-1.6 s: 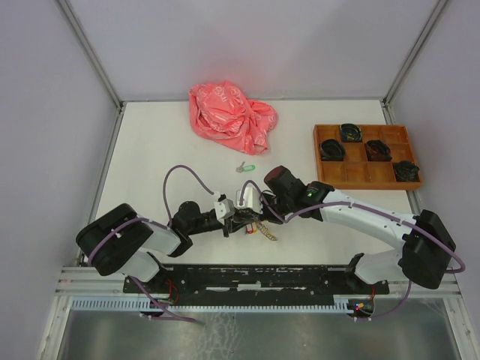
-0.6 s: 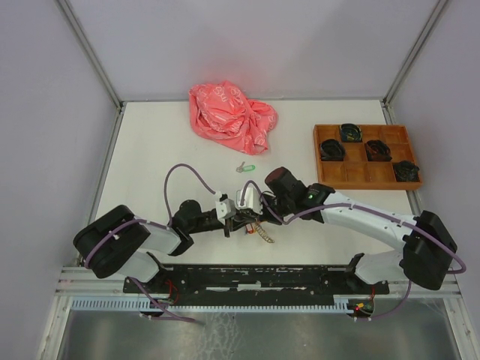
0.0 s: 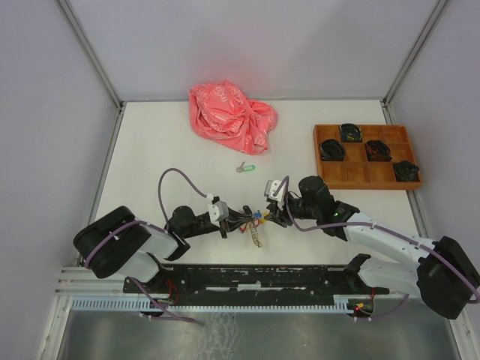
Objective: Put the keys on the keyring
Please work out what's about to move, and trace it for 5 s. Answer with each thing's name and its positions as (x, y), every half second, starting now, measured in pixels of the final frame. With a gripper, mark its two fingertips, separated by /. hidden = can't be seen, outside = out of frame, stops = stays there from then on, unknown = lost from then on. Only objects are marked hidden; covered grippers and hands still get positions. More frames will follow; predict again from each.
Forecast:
robot's right gripper: (264, 218)/(266, 208) (256, 217)/(257, 211) (257, 220)/(257, 214) (256, 221)/(257, 217) (255, 222)/(255, 219) (254, 222)/(254, 220) (255, 220)/(255, 220) (257, 218)/(257, 218) stops

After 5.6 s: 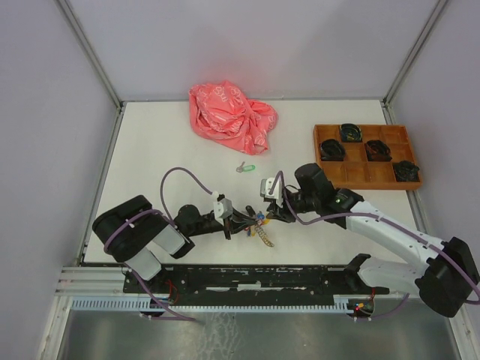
robot's right gripper: (266, 217)/(266, 211) (259, 220)/(260, 214) (257, 219)/(257, 219) (260, 217)/(260, 217) (264, 219)/(264, 219) (262, 218)/(262, 218) (260, 216)/(260, 216) (260, 217)/(260, 217) (260, 217)/(260, 217) (261, 219)/(261, 219) (268, 222)/(268, 217)

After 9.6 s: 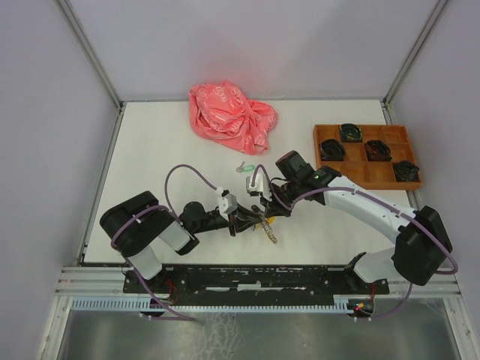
robot's left gripper: (262, 217)/(262, 219) (262, 217)/(263, 221) (262, 218)/(263, 220) (263, 219)/(263, 219) (263, 220)/(263, 220) (262, 217)/(262, 217) (262, 216)/(262, 216) (261, 216)/(261, 216) (262, 220)/(263, 220) (263, 219)/(263, 219) (249, 212)/(249, 212)
robot's right gripper: (265, 216)/(265, 216) (266, 218)/(266, 218) (267, 218)/(267, 218) (264, 217)/(264, 217) (268, 220)/(268, 216) (266, 219)/(267, 216) (265, 218)/(265, 216) (264, 218)/(264, 218) (265, 219)/(265, 219) (266, 219)/(266, 219) (252, 191)/(256, 182)

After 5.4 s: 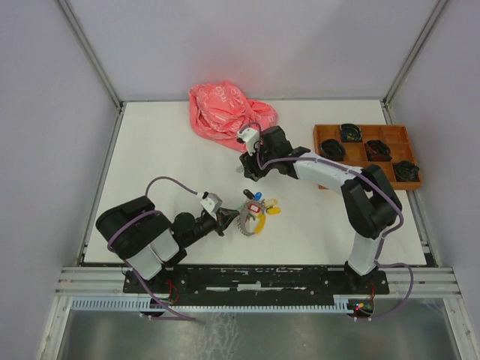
keyring with colored key tags: (257, 213) (246, 208) (248, 208) (249, 209) stops
key with green tag: (245, 167) (245, 167) (256, 181) (267, 195) (276, 207) (276, 207) (276, 207) (276, 207) (277, 207) (282, 208) (293, 214)
robot's right gripper: (245, 175)/(252, 167) (236, 165)/(243, 159) (240, 169)/(242, 168) (265, 195)/(265, 195) (272, 203)/(278, 201) (271, 200)/(282, 197) (271, 202)/(276, 202) (272, 203)/(275, 203) (272, 204)/(273, 204) (278, 206)/(278, 206) (297, 213)/(297, 213)

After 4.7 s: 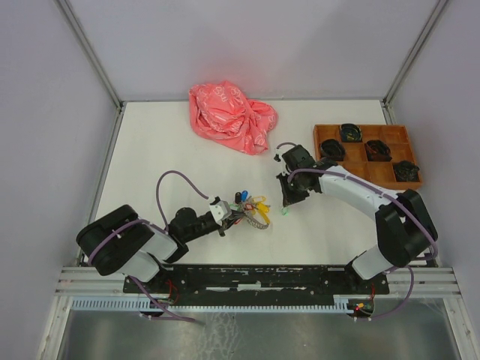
key with green tag: (285, 209) (297, 217) (289, 214) stops
robot's right gripper: (285, 204)/(285, 204) (297, 215)/(297, 215) (288, 208)/(288, 208) (284, 203)/(290, 201) (287, 208)/(293, 207) (285, 207)/(290, 206) (287, 210)/(291, 209) (286, 210)/(287, 210) stops

